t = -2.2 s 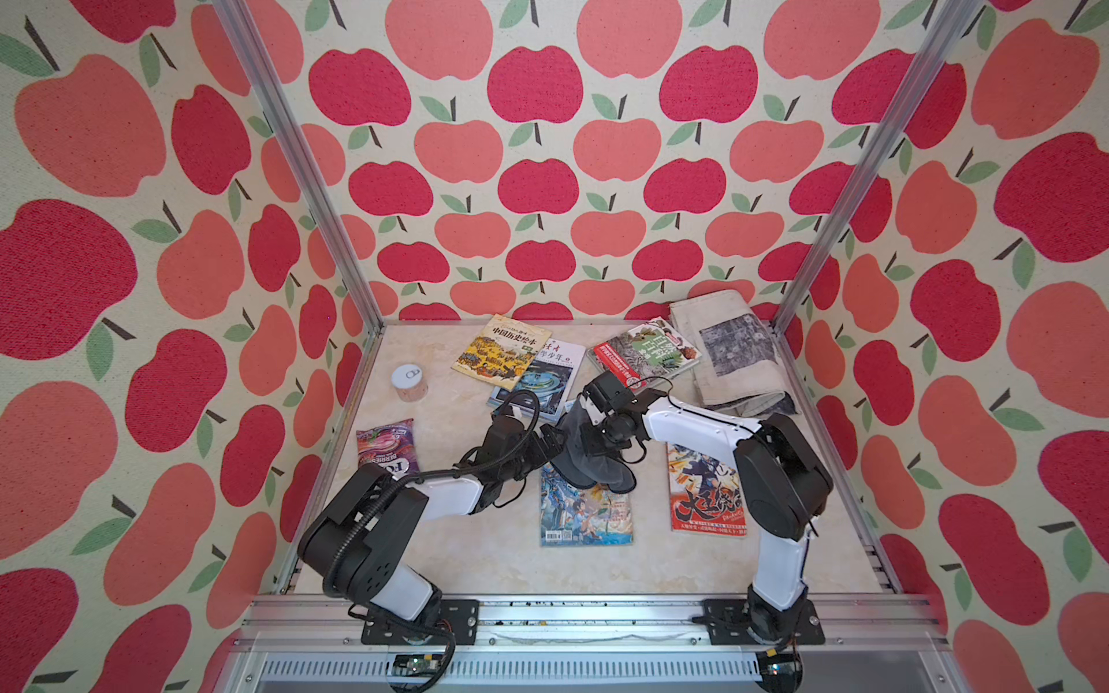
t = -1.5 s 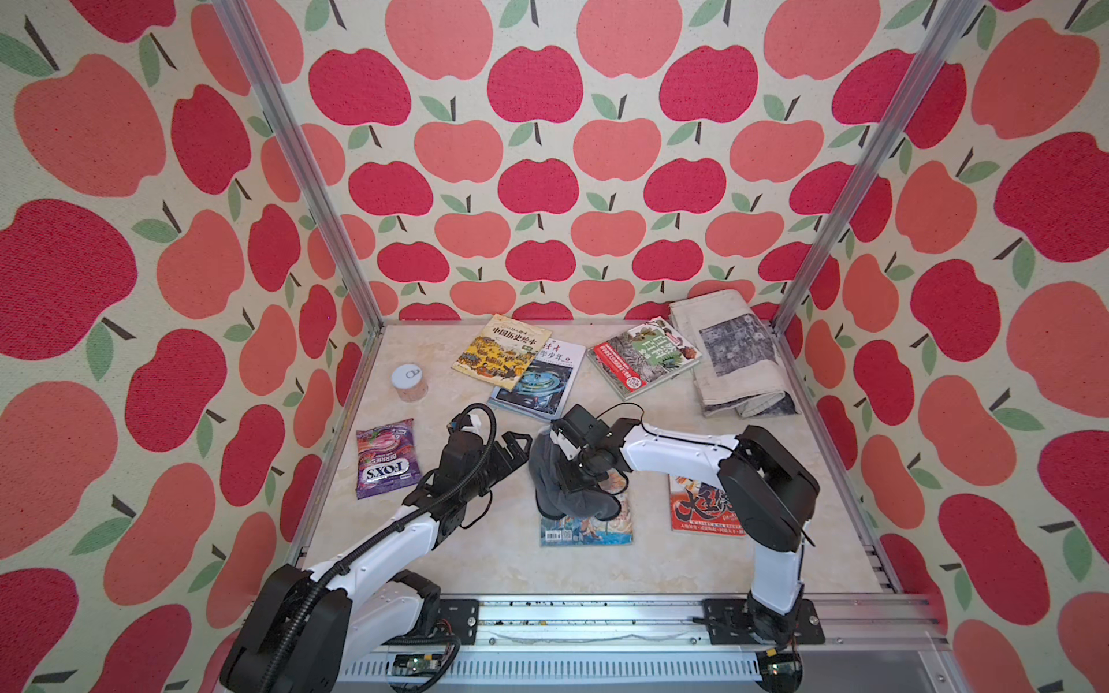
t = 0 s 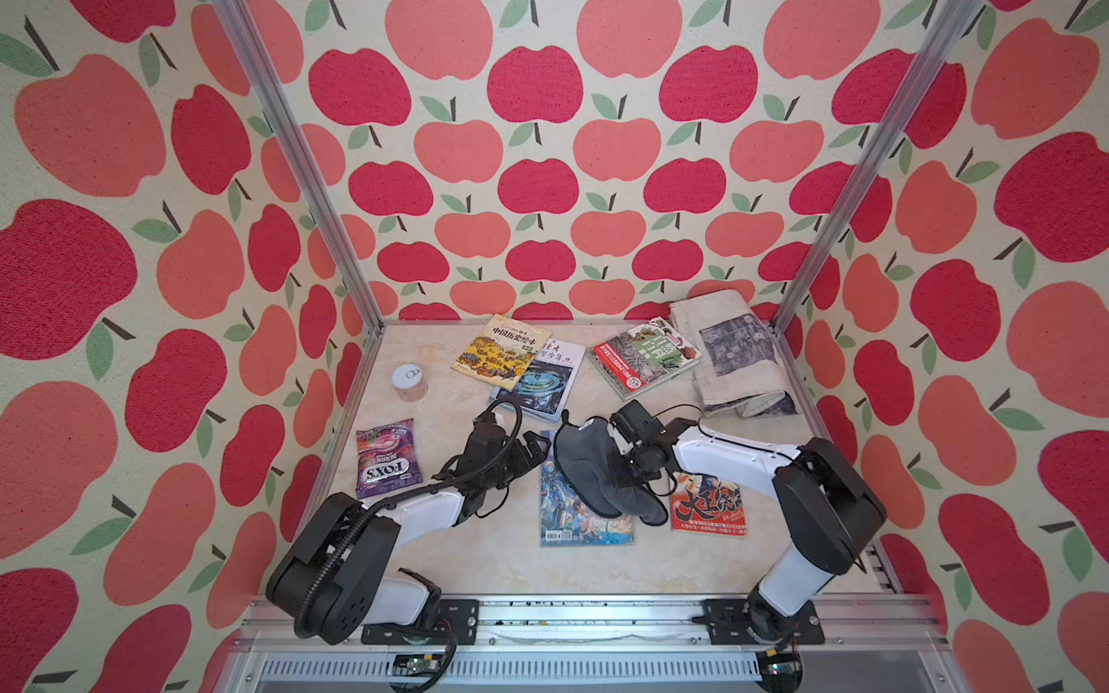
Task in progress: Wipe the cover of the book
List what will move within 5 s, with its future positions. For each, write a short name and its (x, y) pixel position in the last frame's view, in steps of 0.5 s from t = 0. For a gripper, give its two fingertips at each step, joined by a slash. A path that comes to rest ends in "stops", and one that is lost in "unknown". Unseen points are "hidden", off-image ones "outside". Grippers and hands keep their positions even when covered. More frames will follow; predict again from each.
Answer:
gray cloth: (605, 468) (602, 464) (599, 460) (596, 456) (600, 461) (605, 461) (606, 447) (609, 475) (613, 499) (586, 511) (584, 518)
left gripper: (549, 449)/(537, 433) (553, 446)/(541, 430) (557, 443)/(545, 427) (561, 440)/(549, 424) (556, 452)/(544, 435) (561, 457)/(548, 440) (566, 463)/(553, 446) (565, 463)/(553, 447) (566, 468)/(554, 451) (556, 476)/(544, 459) (558, 480)/(546, 463)
right gripper: (617, 471)/(626, 480) (611, 464)/(620, 473) (605, 457)/(614, 466) (600, 450)/(608, 459) (607, 457)/(616, 466) (612, 458)/(620, 467) (615, 444)/(624, 452) (613, 477)/(622, 486) (611, 505)/(619, 513) (581, 512)/(590, 521) (580, 518)/(589, 527)

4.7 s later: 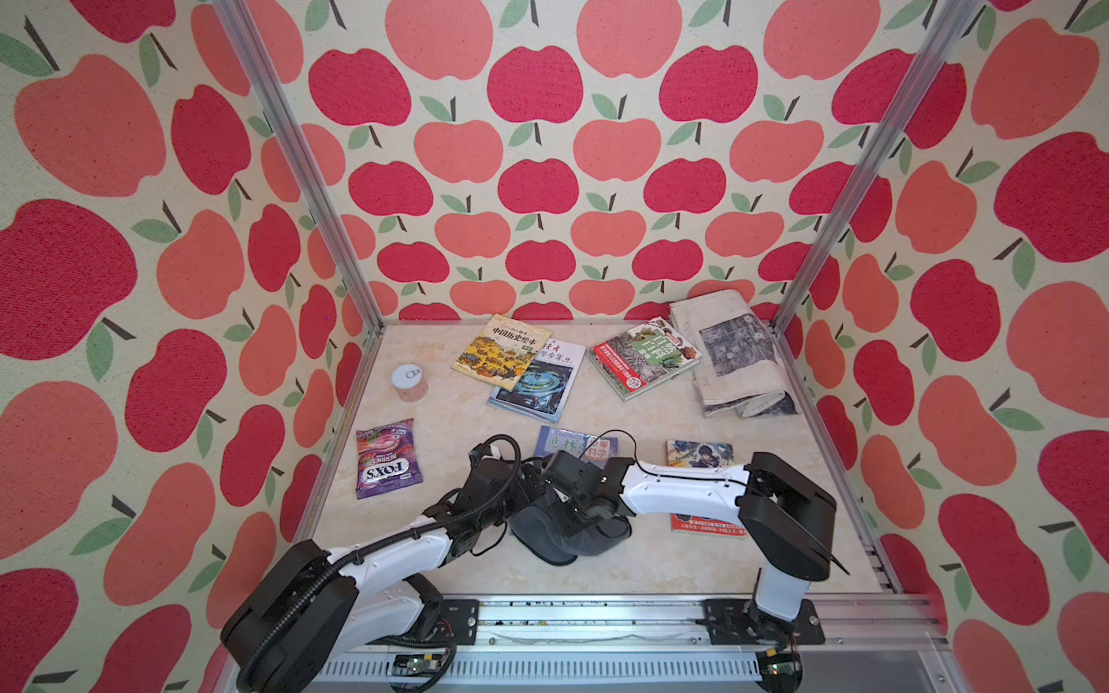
gray cloth: (568, 516) (594, 520) (620, 523) (593, 523) (607, 495) (615, 473) (624, 451) (626, 435) (601, 446) (575, 457) (576, 502)
blue illustrated magazine: (570, 485) (585, 487) stops
left gripper: (549, 480)/(537, 463) (564, 481)/(552, 463) (579, 482)/(567, 464) (554, 494)/(541, 475) (532, 478)/(518, 463) (542, 473)/(527, 458) (552, 468)/(535, 453) (558, 464)/(541, 449) (551, 464)/(535, 449) (544, 464)/(529, 449) (540, 462)/(524, 446)
right gripper: (561, 515)/(570, 523) (593, 521)/(601, 529) (624, 527)/(632, 535) (587, 520)/(596, 528) (627, 489)/(636, 497) (628, 464)/(636, 474) (629, 440)/(636, 450) (624, 423)/(631, 433) (597, 433)/(605, 443) (570, 444)/(579, 452) (574, 500)/(583, 509)

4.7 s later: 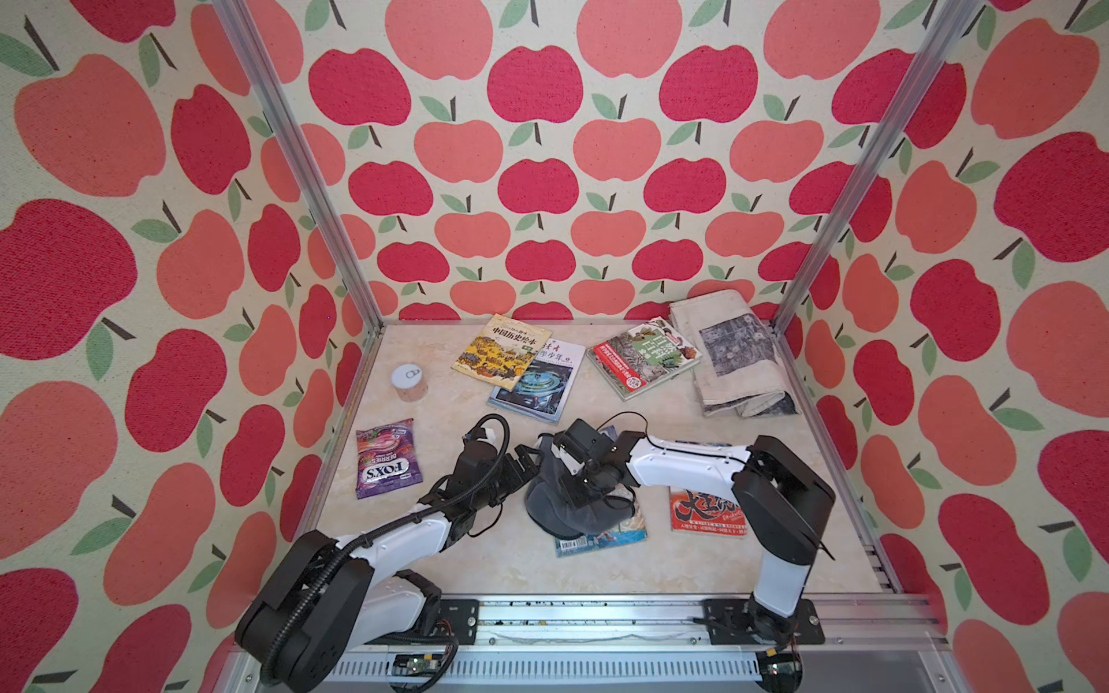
gray cloth: (575, 489) (576, 514) (594, 529) (593, 523) (576, 518) (560, 475) (554, 452) (542, 485) (545, 437) (577, 434) (596, 468)
blue illustrated magazine: (591, 492) (593, 490) (594, 489) (584, 485) (571, 480) stops
left gripper: (541, 463)/(525, 447) (540, 462)/(523, 446) (539, 461)/(522, 446) (541, 461)/(525, 446) (545, 461)/(529, 446) (541, 462)/(526, 447) (533, 461)/(518, 446) (517, 464)/(502, 448) (518, 465)/(502, 450) (529, 463)/(511, 449) (538, 463)/(521, 449)
right gripper: (570, 487)/(579, 495) (578, 512)/(587, 521) (605, 528)/(613, 537) (605, 518)/(613, 527) (585, 508)/(594, 516) (573, 462)/(581, 470) (565, 440)/(574, 449) (553, 474)/(562, 483) (561, 426)/(570, 435) (596, 425)/(604, 434) (610, 464)/(619, 472)

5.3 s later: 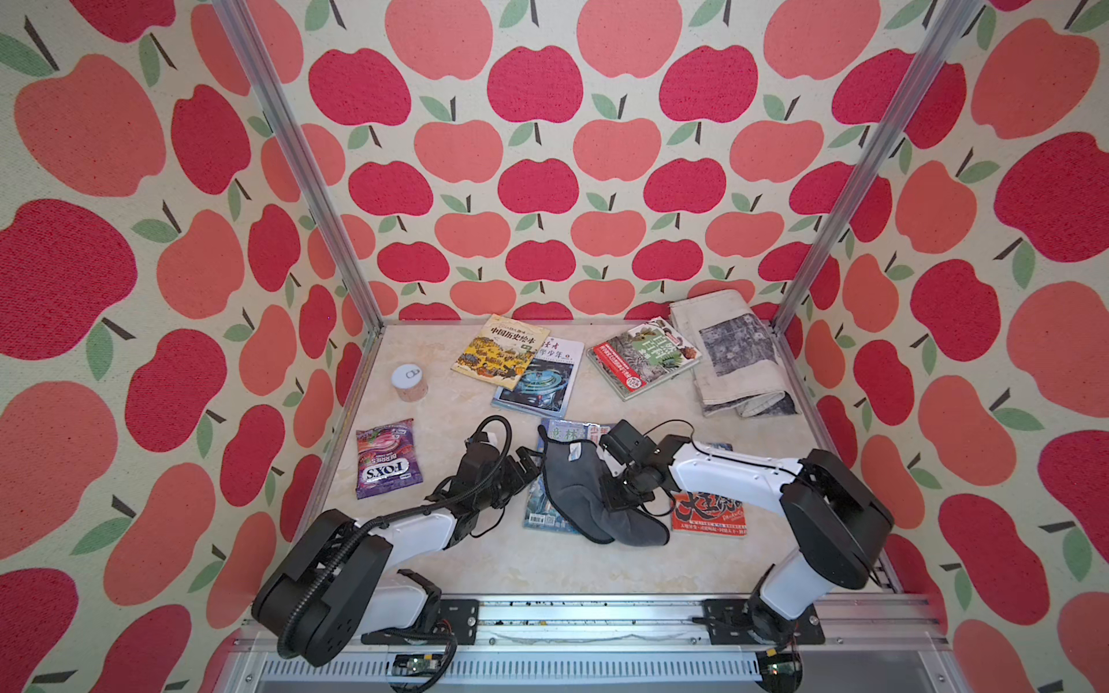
gray cloth: (600, 494) (574, 459) (549, 425) (556, 477) (594, 470) (632, 420) (638, 420) (646, 437) (639, 424) (632, 412) (626, 400)
left gripper: (541, 463)/(525, 449) (544, 464)/(528, 450) (547, 466)/(530, 452) (527, 458)/(509, 444) (524, 456)/(505, 441) (539, 457)/(519, 442) (553, 456)/(534, 439) (568, 452)/(553, 433) (575, 440)/(561, 421) (582, 428)/(569, 409) (589, 416)/(577, 397)
right gripper: (610, 494)/(619, 502) (587, 454)/(596, 462) (565, 413)/(573, 422) (570, 468)/(578, 477) (606, 461)/(613, 471) (640, 409)/(647, 421) (639, 404)/(645, 417) (643, 407)/(646, 426) (638, 416)/(642, 434) (632, 426)/(637, 442) (627, 435)/(632, 450)

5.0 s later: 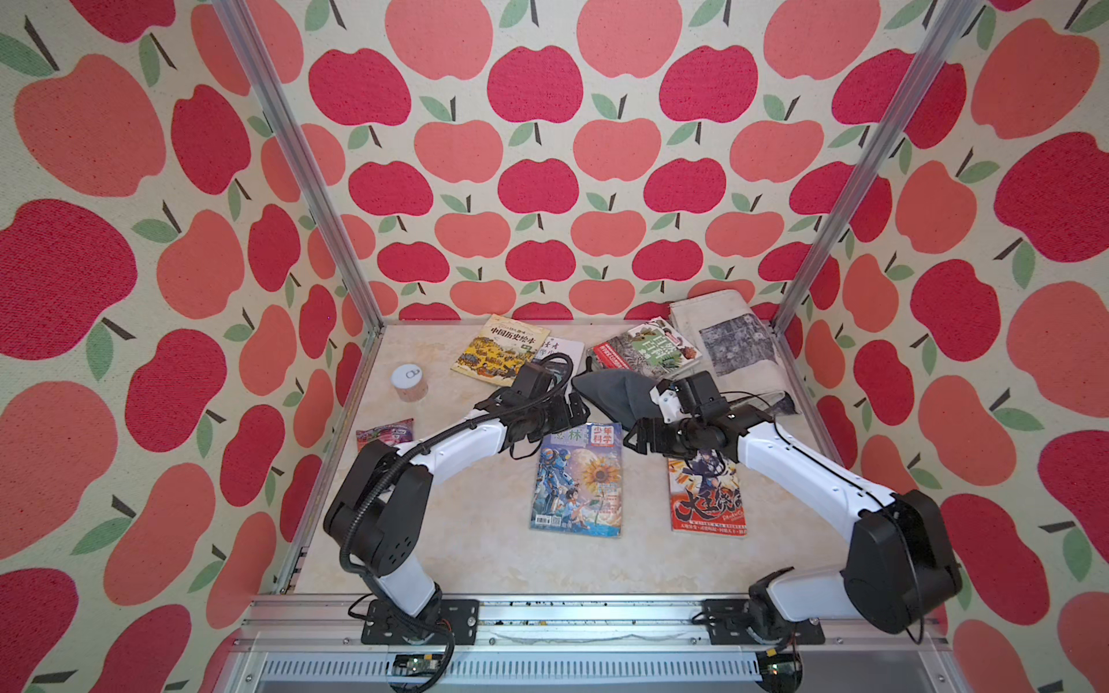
blue illustrated magazine: (579, 476) (579, 476) (580, 475) (582, 471) (615, 463) (648, 454) (716, 456) (723, 475) (718, 476) stops
left gripper: (589, 416)/(577, 397) (571, 441)/(555, 422) (562, 454)/(544, 437) (567, 450)/(549, 438) (595, 448)/(580, 436) (624, 445)/(610, 433) (688, 450)/(677, 442) (695, 471)/(684, 463) (684, 464)/(673, 451) (672, 457)/(662, 440) (573, 405)/(565, 387)
right gripper: (627, 435)/(632, 450) (615, 454)/(625, 467) (606, 465)/(619, 475) (601, 463)/(615, 473) (645, 441)/(658, 457) (690, 419)/(702, 440) (719, 409)/(731, 433) (710, 423)/(723, 445) (703, 429)/(716, 450) (695, 435)/(709, 454) (688, 441)/(702, 459)

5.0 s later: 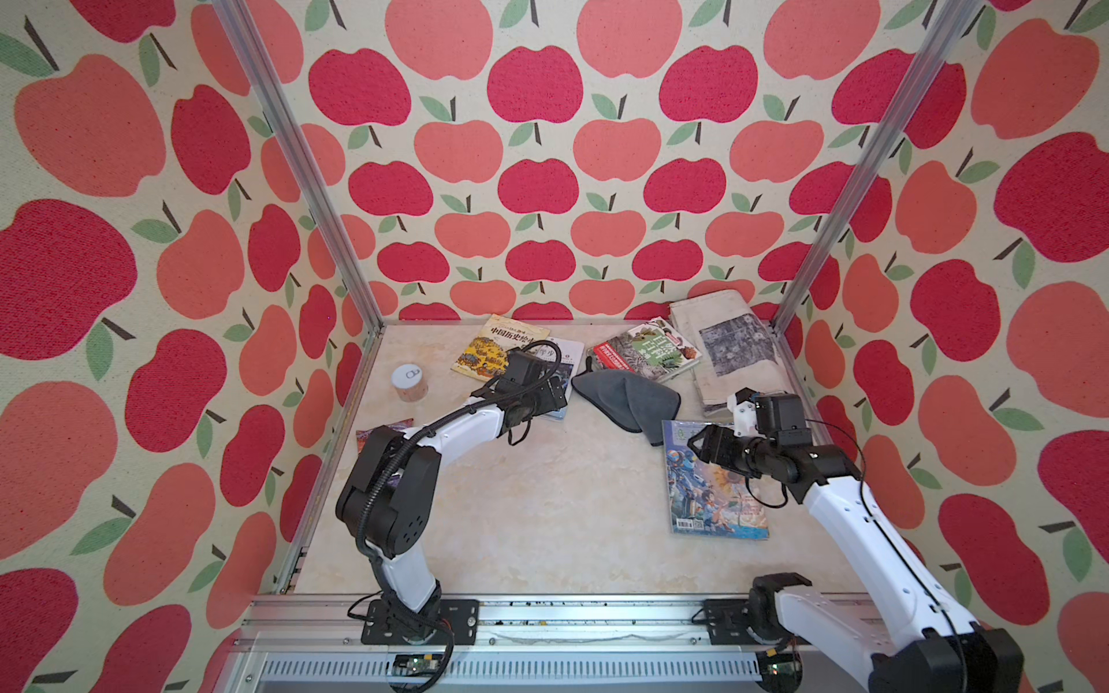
gray cloth: (626, 400) (626, 400) (626, 400) (626, 400) (626, 400) (631, 403) (639, 418) stops
yellow book: (501, 352) (501, 352) (501, 352) (501, 352) (504, 352) (530, 383) (549, 439) (546, 467) stops
left gripper: (567, 402)/(558, 383) (499, 372)/(485, 360) (494, 368)/(482, 358) (494, 358)/(480, 353) (499, 379)/(489, 372) (529, 401)/(517, 393) (561, 454)/(549, 445) (583, 483)/(574, 464) (515, 466)/(503, 442) (507, 446)/(494, 428) (521, 449)/(505, 434)
right gripper: (688, 442)/(702, 459) (681, 444)/(697, 461) (679, 445)/(695, 463) (679, 445)/(695, 463) (677, 445)/(693, 462) (652, 445)/(667, 461) (611, 452)/(627, 464) (606, 451)/(621, 463) (593, 462)/(607, 475) (580, 466)/(594, 476) (573, 465)/(588, 474)

